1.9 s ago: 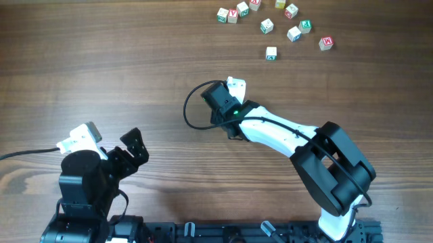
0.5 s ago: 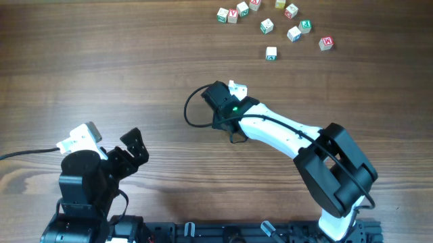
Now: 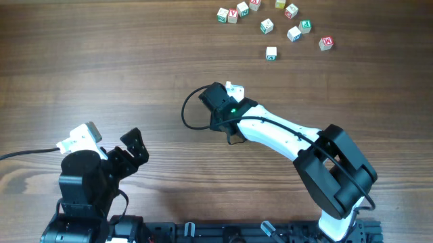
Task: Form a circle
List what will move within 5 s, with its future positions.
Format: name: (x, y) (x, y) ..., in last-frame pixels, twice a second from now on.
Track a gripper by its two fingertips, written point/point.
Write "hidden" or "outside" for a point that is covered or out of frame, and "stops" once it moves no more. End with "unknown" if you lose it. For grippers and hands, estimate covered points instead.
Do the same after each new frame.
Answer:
robot's right gripper: (225, 119)/(227, 119) (225, 115)/(225, 115) (224, 114)/(224, 114) (219, 114)/(219, 114) (212, 108)/(212, 108) (217, 114)/(217, 114) (218, 116)/(218, 116) (222, 114)/(222, 114) (222, 113)/(223, 113) (223, 114)/(223, 114) (233, 123)/(234, 123)

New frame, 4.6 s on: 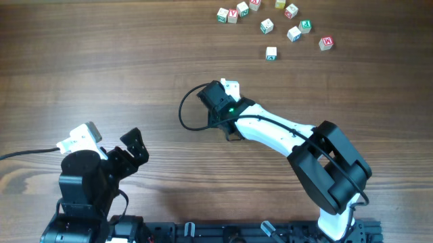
robot's right gripper: (223, 114)/(223, 114) (236, 121)/(236, 121) (236, 110)/(236, 110) (234, 107)/(234, 107) (233, 107)/(234, 107) (234, 107)/(234, 107) (245, 107)/(245, 107) (240, 108)/(240, 108) (236, 111)/(236, 111) stops

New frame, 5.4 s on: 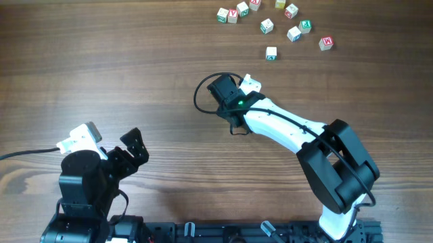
robot's right gripper: (235, 109)/(235, 110) (235, 108)/(235, 108) (234, 106)/(234, 107) (234, 106)/(234, 106) (233, 105)/(234, 105) (235, 107)/(236, 107) (253, 102)/(254, 102) (260, 88)/(260, 88) (259, 85)/(259, 85) (252, 91)/(252, 91) (248, 90)/(248, 90)

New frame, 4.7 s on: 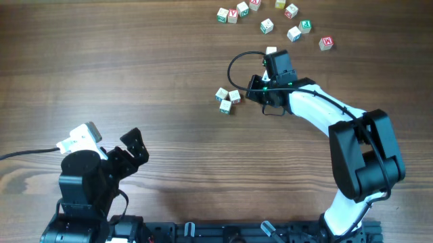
robot's right gripper: (249, 91)/(250, 91) (245, 90)/(245, 90) (245, 92)/(245, 92) (244, 94)/(244, 94) (243, 96)/(243, 96) (242, 96)/(243, 96) (243, 96)/(243, 96) (275, 83)/(280, 85) (346, 87)/(383, 106) (411, 131)/outside (382, 116)/(400, 132)

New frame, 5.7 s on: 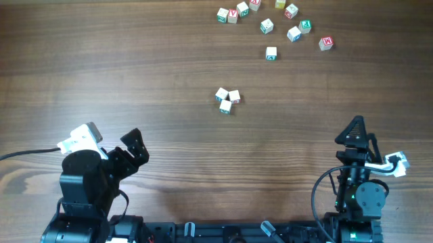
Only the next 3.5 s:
robot's left gripper: (105, 148)/(138, 130) (105, 148)/(138, 130) (106, 148)/(138, 131) (120, 136)/(150, 129) (129, 129)/(160, 128) (128, 129)/(160, 127) (127, 130)/(158, 127) (124, 130)/(155, 127)

